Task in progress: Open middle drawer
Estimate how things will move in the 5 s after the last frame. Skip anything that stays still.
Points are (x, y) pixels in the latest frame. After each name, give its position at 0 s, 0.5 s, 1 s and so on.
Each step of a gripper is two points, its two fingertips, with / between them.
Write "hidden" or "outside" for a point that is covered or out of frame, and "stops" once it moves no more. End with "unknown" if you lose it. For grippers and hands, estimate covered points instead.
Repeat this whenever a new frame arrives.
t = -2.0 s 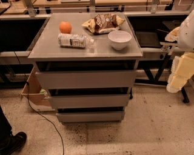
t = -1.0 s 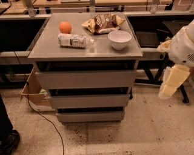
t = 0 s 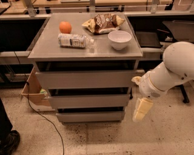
robot gripper: (132, 80)/(135, 120) (129, 81)/(131, 121) (122, 86)/(121, 124) (115, 89)/(114, 125) (110, 90)/(107, 125) (105, 92)/(103, 125) (104, 93)/(101, 125) (105, 93)/(99, 122) (105, 93)/(98, 120) (104, 92)/(98, 118) (102, 90)/(96, 115)

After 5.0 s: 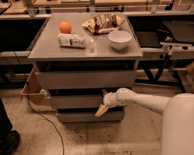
gray drawer: (89, 99) (89, 100) (89, 100) (89, 101) (89, 102) (88, 103) (89, 104) stops
robot gripper: (102, 90)/(96, 115) (101, 93)/(96, 112) (100, 95)/(97, 105) (99, 99)/(97, 105) (98, 101)/(97, 107) (98, 103)/(97, 108) (98, 105)/(97, 110) (97, 107)/(96, 111) (98, 100)/(96, 114) (98, 93)/(96, 115) (97, 97)/(96, 107)

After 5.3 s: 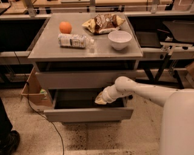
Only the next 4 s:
gray drawer: (89, 105) (89, 106) (89, 106) (89, 108) (89, 111) (89, 114) (89, 118) stops
robot gripper: (96, 100)/(95, 102) (95, 102)/(94, 105) (94, 105)/(93, 107) (93, 107)/(92, 110) (92, 110)/(92, 113) (94, 118)/(93, 122) (96, 125)/(96, 130) (99, 121)/(98, 126) (101, 118)/(100, 122)

